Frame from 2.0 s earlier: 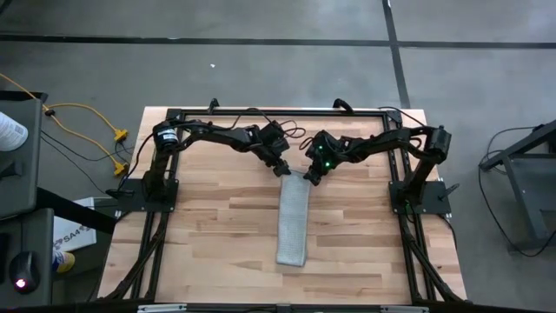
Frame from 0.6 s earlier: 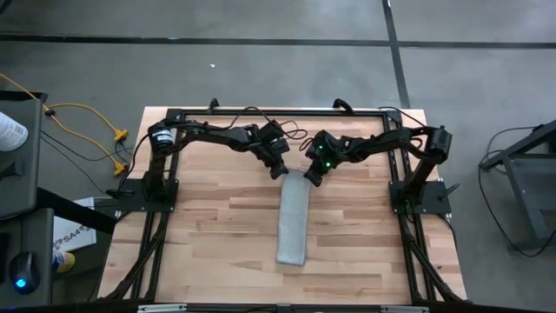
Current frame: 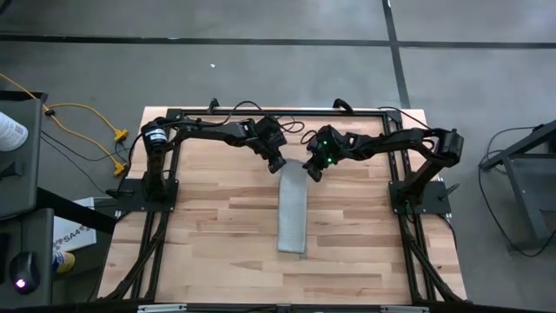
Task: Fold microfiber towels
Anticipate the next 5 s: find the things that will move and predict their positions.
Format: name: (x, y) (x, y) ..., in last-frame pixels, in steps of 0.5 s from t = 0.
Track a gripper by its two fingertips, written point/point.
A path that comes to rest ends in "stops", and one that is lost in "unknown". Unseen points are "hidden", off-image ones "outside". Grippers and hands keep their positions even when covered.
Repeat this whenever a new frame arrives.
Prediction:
light blue microfiber towel: (293, 207) (293, 210) (292, 217) (292, 220) (292, 224) (293, 225) (292, 228) (292, 231) (292, 233) stops
robot's left gripper: (284, 161)/(284, 161) (283, 170)/(283, 170) (281, 180)/(281, 180) (282, 195)/(282, 195) (281, 208)/(281, 208) (281, 214)/(281, 214) (280, 217)/(280, 217) (279, 227)/(279, 227) (277, 232)/(277, 232) (275, 240)/(275, 240) (275, 246)/(275, 246)
robot's right gripper: (304, 166)/(304, 166) (302, 175)/(302, 175) (302, 187)/(302, 186) (305, 195)/(305, 195) (306, 207)/(306, 207) (307, 216)/(307, 216) (306, 224)/(306, 224) (307, 234)/(307, 234) (306, 240)/(306, 240) (303, 247)/(303, 247) (305, 251)/(305, 251)

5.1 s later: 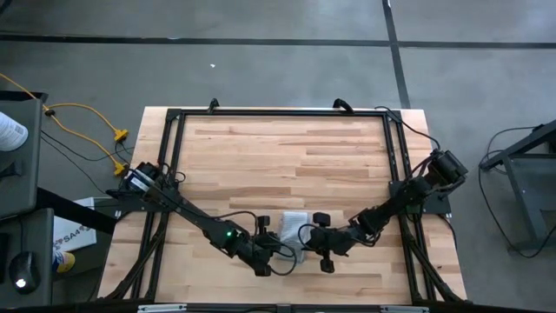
robot's left gripper: (275, 247)/(275, 247) (273, 247)/(273, 247) (274, 252)/(274, 252) (274, 255)/(274, 255) (272, 251)/(272, 259) (282, 251)/(281, 258) stops
robot's right gripper: (305, 251)/(305, 251) (302, 255)/(302, 254) (304, 257)/(304, 257) (305, 259)/(305, 258) (307, 265)/(306, 259) (308, 266)/(306, 260) (308, 268)/(306, 261) (305, 265)/(303, 259) (297, 260)/(295, 253) (294, 260)/(292, 253) (300, 258)/(300, 252)

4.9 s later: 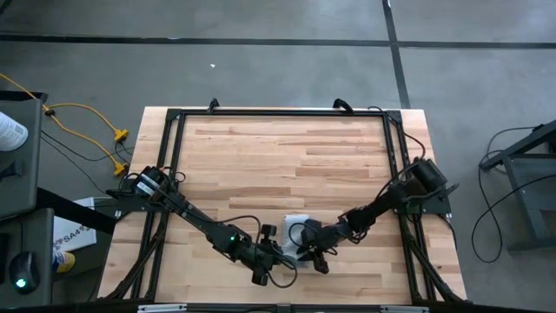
robot's left gripper: (283, 253)/(282, 259) (282, 253)/(281, 259) (281, 252)/(280, 259) (281, 252)/(280, 258) (281, 251)/(280, 258) (280, 251)/(279, 257) (279, 250)/(278, 256) (279, 250)/(278, 256) (279, 251)/(277, 257) (276, 238)/(275, 244) (255, 214)/(255, 220)
robot's right gripper: (298, 260)/(297, 254) (304, 257)/(303, 253) (307, 258)/(307, 254) (302, 251)/(302, 246) (297, 246)/(297, 241) (291, 240)/(291, 235) (291, 229)/(291, 225) (288, 228)/(288, 224) (292, 223)/(292, 219) (291, 213)/(291, 208) (317, 201)/(317, 196)

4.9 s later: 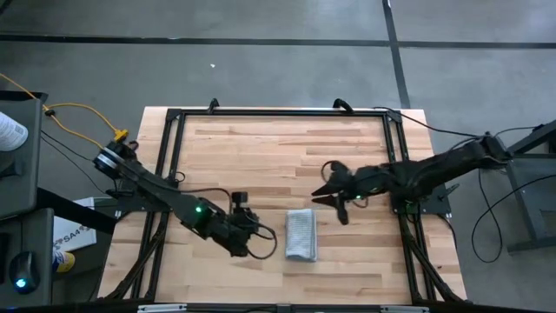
robot's left gripper: (262, 219)/(262, 226) (240, 202)/(241, 209) (228, 201)/(229, 208) (225, 201)/(226, 207) (226, 201)/(227, 208) (226, 202)/(227, 209) (227, 204)/(228, 210) (227, 204)/(228, 211) (229, 205)/(229, 212) stops
robot's right gripper: (311, 201)/(311, 196) (332, 203)/(331, 198) (346, 204)/(344, 199) (397, 197)/(392, 193) (387, 189)/(384, 185) (378, 190)/(375, 185) (371, 183)/(370, 179) (355, 179)/(356, 175) (356, 195)/(355, 190) (353, 198)/(352, 193) (353, 198)/(351, 194)

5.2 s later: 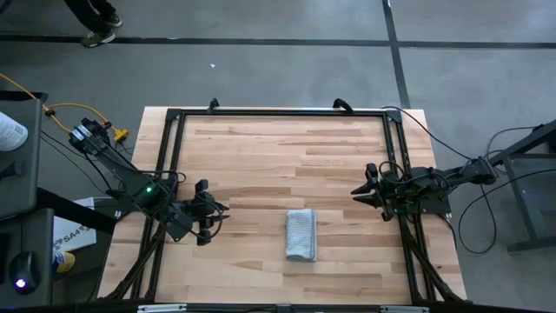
robot's left gripper: (230, 209)/(230, 216) (234, 210)/(235, 217) (235, 219)/(234, 225) (225, 214)/(224, 220) (219, 209)/(218, 215) stops

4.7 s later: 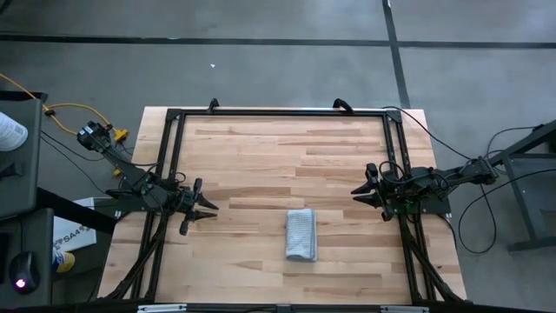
robot's left gripper: (218, 210)/(216, 216) (212, 225)/(209, 231) (200, 241)/(195, 245) stops

